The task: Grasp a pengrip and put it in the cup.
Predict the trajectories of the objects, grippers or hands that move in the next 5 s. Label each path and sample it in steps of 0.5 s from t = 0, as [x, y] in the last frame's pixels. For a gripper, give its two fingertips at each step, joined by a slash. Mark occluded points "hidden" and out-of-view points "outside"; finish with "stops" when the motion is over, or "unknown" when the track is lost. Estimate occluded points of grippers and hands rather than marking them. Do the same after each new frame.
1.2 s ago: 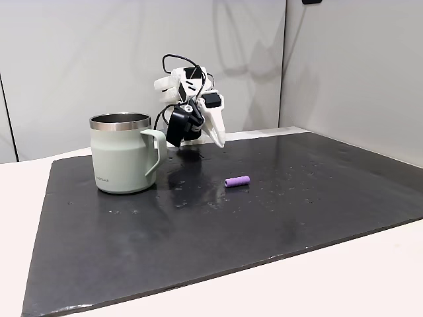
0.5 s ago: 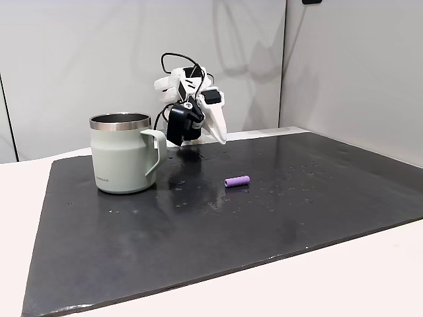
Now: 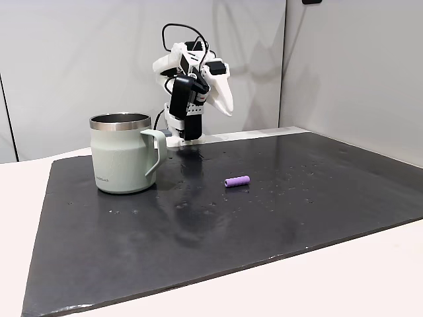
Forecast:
purple pen grip: [237, 182] [237, 182] [237, 182] [237, 182] [237, 182] [237, 181] [238, 177] [240, 157] [241, 120] [232, 88] [194, 73]
white robot gripper: [231, 115]/[229, 116] [241, 94]/[239, 94] [243, 119]/[240, 120] [240, 142]/[232, 143] [242, 165]/[230, 162] [240, 184]/[229, 179] [236, 181]/[233, 177] [238, 160]/[234, 158] [237, 122]/[234, 121] [228, 90]/[225, 89] [190, 74]/[189, 74]

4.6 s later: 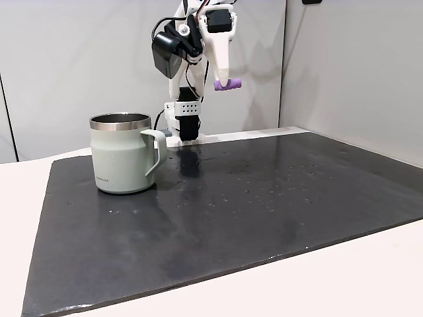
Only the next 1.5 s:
purple pen grip: [227, 85] [186, 70] [146, 65] [120, 65]
white robot gripper: [224, 86]/[221, 86] [181, 71]/[181, 72] [142, 66]/[144, 67] [115, 65]/[119, 67]

